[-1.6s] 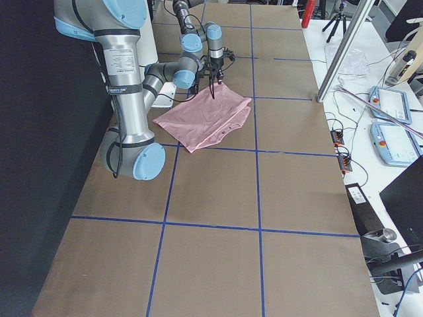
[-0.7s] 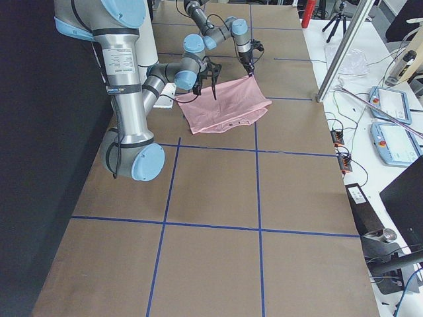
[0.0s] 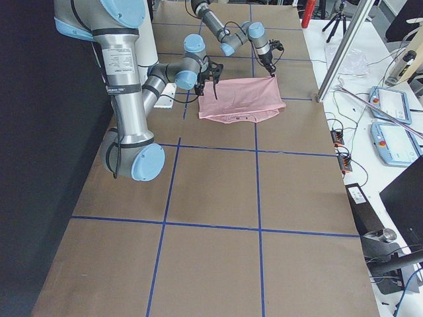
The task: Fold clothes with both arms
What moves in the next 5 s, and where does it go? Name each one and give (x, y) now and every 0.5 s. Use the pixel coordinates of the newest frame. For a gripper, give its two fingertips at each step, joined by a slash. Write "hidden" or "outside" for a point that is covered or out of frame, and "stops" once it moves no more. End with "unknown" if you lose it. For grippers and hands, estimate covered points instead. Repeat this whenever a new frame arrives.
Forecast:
robot's left gripper: (273, 77)/(273, 77) (279, 75)/(281, 77) (262, 67)/(267, 71) (226, 65)/(233, 70) (204, 75)/(211, 81) (201, 78)/(207, 85) (201, 79)/(207, 85) (202, 82)/(205, 85) (204, 82)/(204, 83) (205, 80)/(206, 80) (206, 80)/(206, 80)
robot's right gripper: (208, 80)/(202, 95) (212, 83)/(206, 97) (218, 86)/(213, 100) (218, 87)/(214, 101) (218, 85)/(214, 99) (218, 85)/(214, 99) (218, 84)/(214, 98) (218, 84)/(215, 98) (218, 84)/(214, 98) (218, 90)/(211, 102) (217, 100)/(209, 110)

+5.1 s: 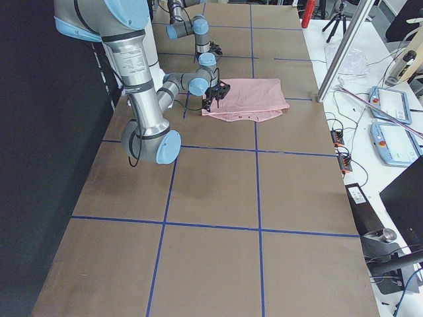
robot's left gripper: (206, 80)/(207, 80) (207, 79)/(207, 79) (207, 79)/(207, 79) (207, 79)/(207, 80) (207, 80)/(207, 80) (206, 80)/(206, 80) (199, 79)/(199, 79) (189, 69)/(189, 69) (199, 68)/(199, 68) (209, 69)/(209, 69) (220, 68)/(220, 68)
robot's right gripper: (217, 101)/(209, 111) (215, 106)/(207, 116) (214, 108)/(206, 118) (213, 110)/(208, 116) (211, 110)/(211, 111) (212, 106)/(212, 107) (209, 100)/(208, 101) (198, 96)/(198, 96) (206, 97)/(205, 98) (220, 97)/(220, 97) (234, 98)/(233, 98)

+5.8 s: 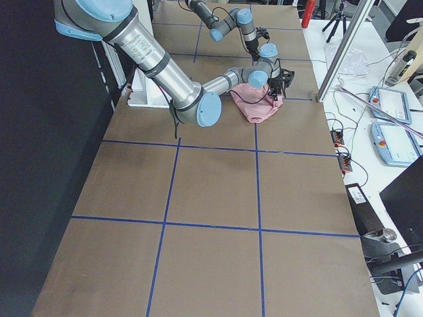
robot's left gripper: (256, 63)/(259, 67) (260, 54)/(265, 60) (270, 29)/(273, 36) outside/(275, 4) outside outside/(249, 3) outside outside/(239, 1) stops
robot's right gripper: (278, 95)/(276, 100) (295, 96)/(290, 109) (300, 117)/(300, 132) (289, 156)/(293, 175) (255, 190)/(259, 211) (244, 196)/(246, 218) (236, 198)/(236, 221) (235, 201)/(235, 224) (243, 192)/(241, 216) stops

